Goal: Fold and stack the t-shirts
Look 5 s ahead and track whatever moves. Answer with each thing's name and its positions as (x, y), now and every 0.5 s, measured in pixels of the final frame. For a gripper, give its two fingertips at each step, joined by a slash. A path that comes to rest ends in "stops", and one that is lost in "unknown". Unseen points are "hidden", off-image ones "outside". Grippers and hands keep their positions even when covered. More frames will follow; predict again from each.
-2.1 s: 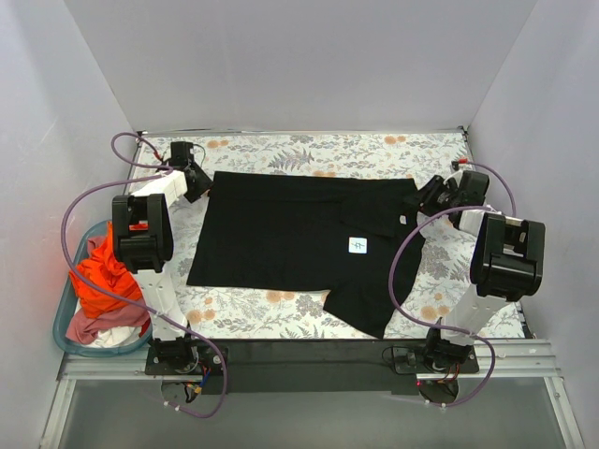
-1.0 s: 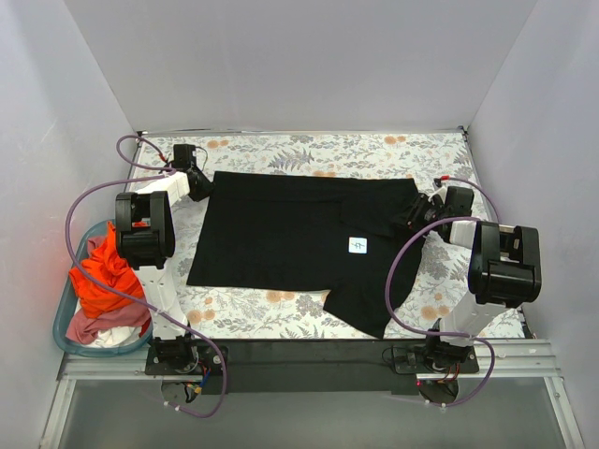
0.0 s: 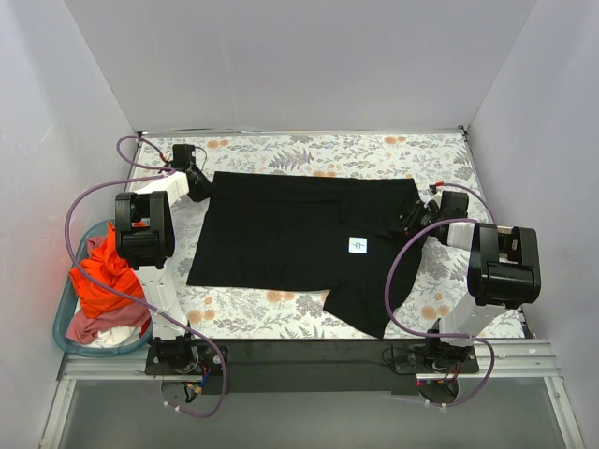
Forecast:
robot's left gripper: (210, 195)/(212, 194) (210, 191)/(212, 189) (209, 183)/(210, 182) (207, 180)/(209, 179) (206, 182)/(207, 181) (209, 207)/(211, 205) (206, 199)/(208, 198) (207, 202)/(208, 201) (202, 205)/(212, 196) (209, 212)/(226, 201) (212, 242)/(230, 234)
robot's right gripper: (389, 228)/(393, 230) (395, 222)/(395, 222) (400, 215)/(400, 215) (403, 209)/(403, 209) (404, 208)/(404, 208) (407, 216)/(407, 216) (407, 218)/(407, 218) (413, 216)/(413, 216) (406, 212)/(415, 216) (355, 221)/(360, 219) (351, 226)/(355, 225)

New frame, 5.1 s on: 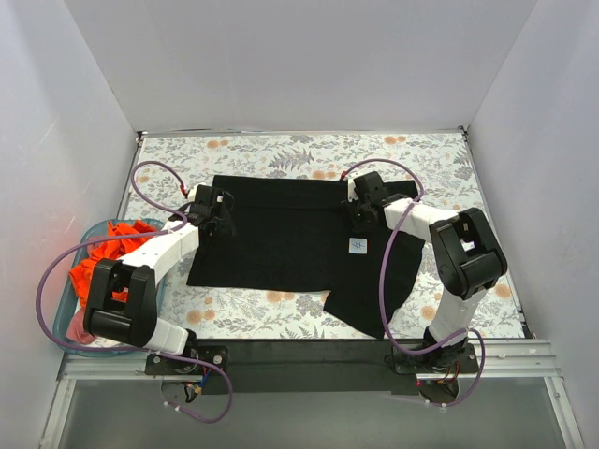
black t-shirt: (314, 242) (314, 242) (314, 242) (314, 242) (314, 242) (314, 242) (314, 242) (314, 233) (313, 227) stops
robot's left gripper: (212, 241)/(230, 232) (212, 241)/(231, 232) (213, 243)/(231, 235) (215, 239)/(233, 230) (227, 191)/(242, 183) (225, 195)/(240, 187) (225, 195)/(239, 187) (225, 188)/(239, 180) (225, 179)/(245, 167) (195, 204)/(219, 189) (187, 258)/(204, 247)
robot's right gripper: (351, 227)/(354, 226) (348, 223)/(348, 223) (340, 220)/(340, 220) (342, 213)/(351, 213) (417, 183)/(425, 188) (415, 180)/(420, 186) (412, 182)/(414, 184) (417, 176)/(417, 176) (421, 167)/(426, 174) (401, 200)/(415, 206) (391, 254)/(409, 257)

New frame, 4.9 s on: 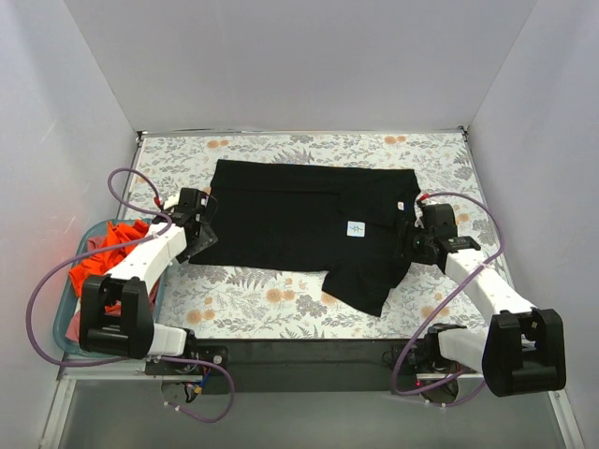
black t-shirt: (313, 225) (313, 225) (313, 226) (313, 226) (313, 226) (313, 227) (318, 234) (320, 221) (319, 214) stops
robot's left gripper: (188, 256)/(207, 245) (187, 256)/(201, 247) (188, 261)/(201, 253) (196, 257)/(198, 255) (195, 257)/(198, 255) (195, 257)/(197, 255) (192, 257)/(194, 255) (196, 229)/(198, 227) (200, 222)/(202, 221) (203, 216)/(205, 215) (204, 210)/(206, 209)
robot's right gripper: (392, 252)/(410, 256) (392, 258)/(410, 260) (393, 260)/(410, 262) (396, 263)/(410, 265) (400, 264)/(413, 268) (400, 265)/(402, 266) (415, 269)/(415, 269) (414, 247)/(414, 247) (411, 226)/(411, 226) (411, 223)/(411, 223) (414, 220)/(414, 220)

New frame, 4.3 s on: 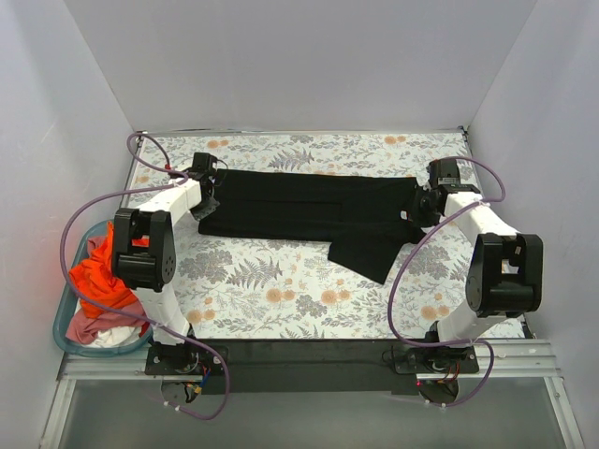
robot's left gripper: (202, 218)/(204, 217) (203, 212)/(205, 210) (205, 210)/(208, 207) (192, 208)/(212, 194) (200, 241)/(217, 226) (205, 238)/(219, 224) (206, 234)/(216, 223) (207, 228)/(209, 226) (206, 230)/(211, 223) (194, 240)/(213, 222) (204, 258)/(230, 243)
robot's right gripper: (411, 224)/(411, 224) (414, 221)/(414, 221) (413, 221)/(415, 222) (427, 218)/(440, 225) (421, 239)/(429, 248) (420, 233)/(427, 243) (420, 231)/(425, 239) (424, 236)/(424, 236) (431, 235)/(434, 237) (411, 222)/(426, 227) (368, 258)/(384, 258)

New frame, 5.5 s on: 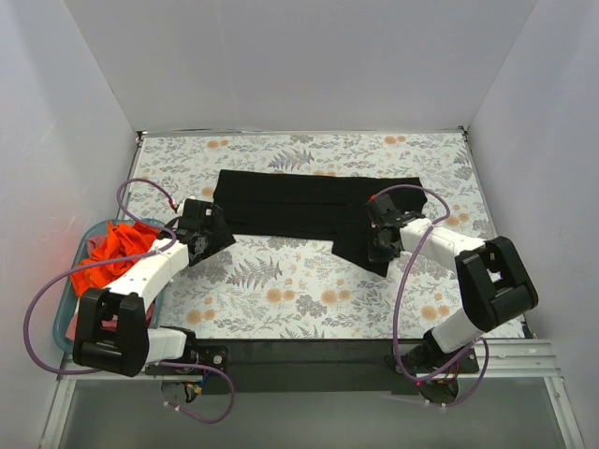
black t-shirt: (326, 211) (324, 210) (323, 208) (322, 206) (319, 206) (318, 206) (316, 208) (314, 211) (314, 211) (319, 211) (320, 211)
robot's left gripper: (204, 256)/(230, 241) (203, 256)/(230, 241) (203, 258)/(229, 243) (203, 260)/(229, 246) (207, 227)/(232, 212) (206, 226)/(228, 211) (204, 232)/(226, 217) (201, 239)/(225, 225) (208, 211)/(234, 198) (212, 210)/(237, 198) (229, 207)/(249, 200)
robot's right gripper: (375, 261)/(375, 261) (374, 210)/(374, 210) (381, 179)/(381, 179) (384, 180)/(385, 180) (395, 192)/(407, 194) (414, 231)/(421, 237) (426, 223)/(432, 229) (395, 222)/(402, 227) (384, 195)/(389, 200) (394, 194)/(400, 203) (390, 218)/(394, 222)

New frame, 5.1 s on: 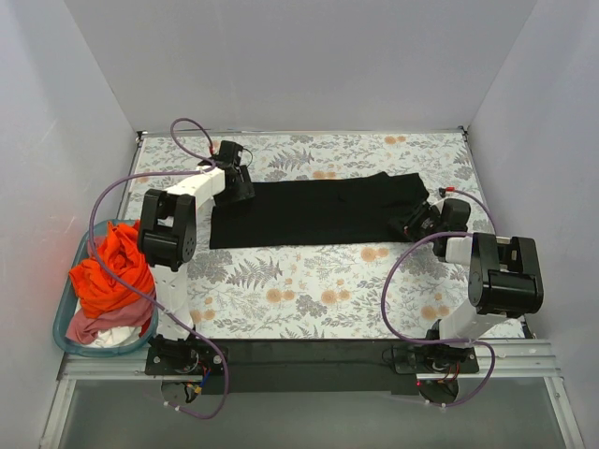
black t-shirt: (320, 211) (312, 225) (312, 237) (314, 242) (320, 240) (325, 239) stops
robot's left gripper: (230, 208)/(249, 201) (243, 272)/(261, 263) (265, 307)/(290, 297) (257, 282)/(276, 276) (285, 291)/(303, 284) (284, 276)/(309, 267) (249, 299)/(276, 291) (256, 308)/(280, 300) (265, 311)/(282, 305) (276, 319)/(281, 318) (280, 325)/(287, 324)
robot's right gripper: (390, 221)/(393, 224) (382, 192)/(384, 194) (356, 180)/(360, 182) (356, 187)/(360, 190) (346, 170)/(349, 172) (361, 174)/(370, 178) (363, 272)/(375, 273) (357, 321)/(368, 321) (353, 312)/(362, 312) (361, 314)/(361, 314) (364, 318)/(371, 318)

